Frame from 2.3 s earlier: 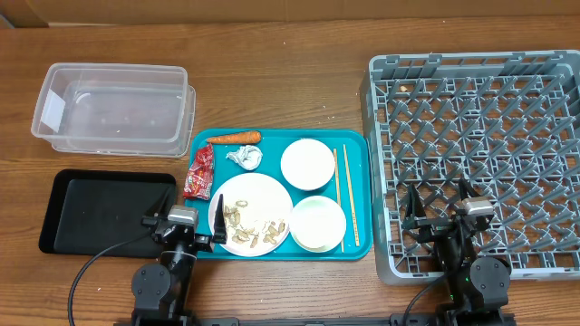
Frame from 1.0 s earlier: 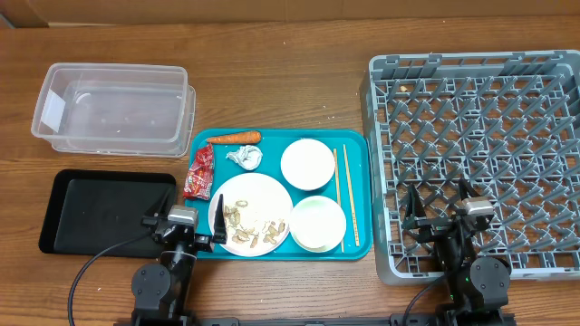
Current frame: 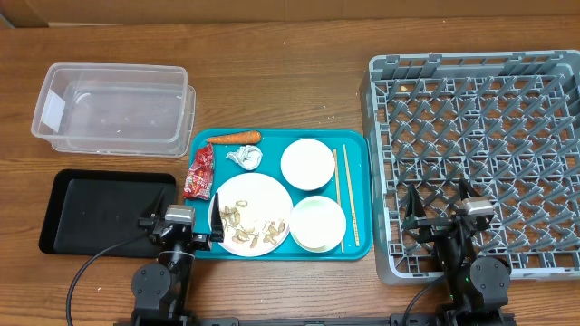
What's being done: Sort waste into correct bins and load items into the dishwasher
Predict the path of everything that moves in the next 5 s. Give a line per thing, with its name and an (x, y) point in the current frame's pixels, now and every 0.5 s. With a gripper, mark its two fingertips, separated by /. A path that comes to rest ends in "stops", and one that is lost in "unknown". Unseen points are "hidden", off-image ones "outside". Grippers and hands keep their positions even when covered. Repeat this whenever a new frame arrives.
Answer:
white cup: (317, 223) (317, 223) (317, 223) (317, 223) (317, 223) (317, 223) (318, 224) (320, 220) (316, 182) (313, 148) (330, 149)
robot's left gripper: (166, 189)/(215, 194) (174, 186)/(223, 195) (173, 177)/(225, 192) (178, 128)/(230, 144) (223, 120)/(264, 139) (287, 180)/(318, 206) (297, 208)/(312, 219) (309, 218)/(309, 218) (302, 174)/(302, 174) (284, 140)/(284, 140) (316, 148)/(316, 148)
robot's right gripper: (412, 185)/(460, 181) (412, 185)/(460, 181) (400, 193)/(444, 184) (420, 192)/(470, 189) (394, 183)/(437, 181) (412, 177)/(453, 195) (432, 174)/(468, 201) (429, 174)/(465, 201) (426, 175)/(465, 203) (372, 158)/(398, 151) (348, 172)/(357, 152)

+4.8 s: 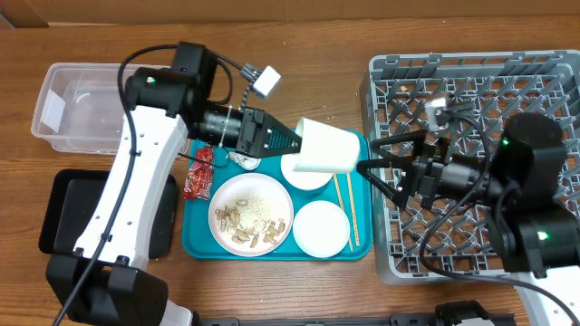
white cup: (326, 147) (335, 152) (352, 154) (368, 157) (388, 163) (420, 186) (451, 208) (464, 217) stops
robot's left gripper: (307, 145)/(307, 145) (319, 146)/(319, 146) (318, 147)/(318, 147) (316, 144)/(321, 149) (308, 135)/(314, 141) (306, 136)/(314, 142) (304, 138)/(314, 144) (297, 145)/(318, 156) (290, 165)/(319, 180) (251, 150)/(275, 154) (182, 142)/(232, 131)
robot's right gripper: (359, 167)/(372, 145) (337, 181)/(343, 161) (335, 179)/(345, 149) (339, 175)/(346, 151) (416, 169)/(442, 173) (492, 193)/(518, 216) (462, 199)/(497, 225) (453, 164)/(489, 187) (441, 167)/(475, 187) (400, 161)/(424, 170) (331, 163)/(357, 168)

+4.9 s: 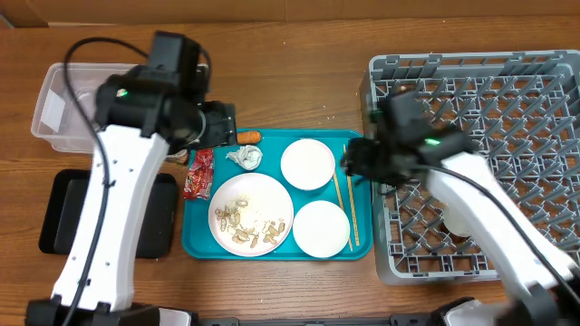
pink bowl: (307, 164) (307, 164) (306, 164) (314, 144) (416, 87) (451, 76) (462, 81) (467, 94) (460, 101) (447, 108) (434, 111)
robot's right gripper: (339, 165)/(365, 170) (323, 159)/(342, 162) (326, 161)/(336, 163) (339, 153)/(340, 153) (446, 100)/(447, 101) (471, 78)/(472, 78) (480, 83)/(480, 83) (477, 102)/(477, 102) (478, 109)/(481, 109) (469, 110)/(472, 110) (446, 120)/(471, 111)

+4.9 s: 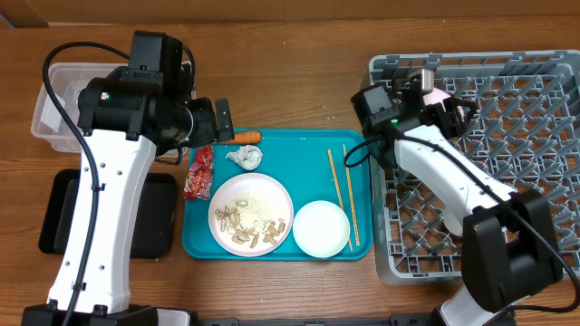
pink bowl: (435, 111) (430, 110) (419, 128) (413, 139) stops
white bowl: (321, 228) (321, 228) (321, 228) (321, 228) (321, 228) (321, 228) (327, 198) (336, 158) (451, 98) (527, 87) (526, 101)
robot's right gripper: (450, 119)/(474, 111) (438, 117)/(471, 109) (425, 117)/(465, 110) (315, 162)/(360, 146) (325, 212)/(352, 202) (332, 219)/(353, 212) (340, 212)/(340, 212) (359, 153)/(360, 153) (478, 90)/(479, 90) (561, 104)/(562, 104) (530, 110)/(531, 110)

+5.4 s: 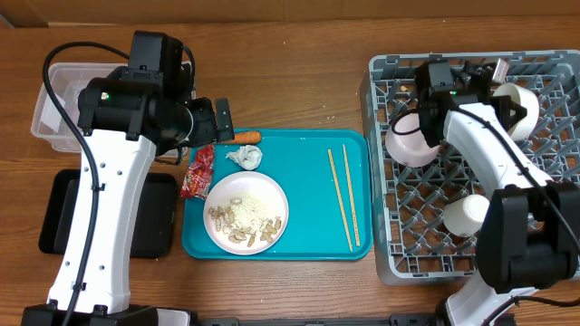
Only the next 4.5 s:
white bowl: (515, 110) (509, 119) (492, 118) (475, 118) (458, 118) stops
wooden chopstick: (339, 200) (339, 200) (339, 200) (339, 200) (339, 200) (339, 200) (339, 200) (339, 200) (336, 194) (332, 188)
robot's right gripper: (525, 118)/(525, 118) (509, 120)/(515, 120) (505, 112)/(510, 112) (486, 100)/(506, 96) (416, 79)/(441, 68) (348, 123)/(384, 111) (305, 175)/(328, 167) (325, 196)/(343, 191) (336, 195)/(342, 193) (337, 194)/(337, 194)

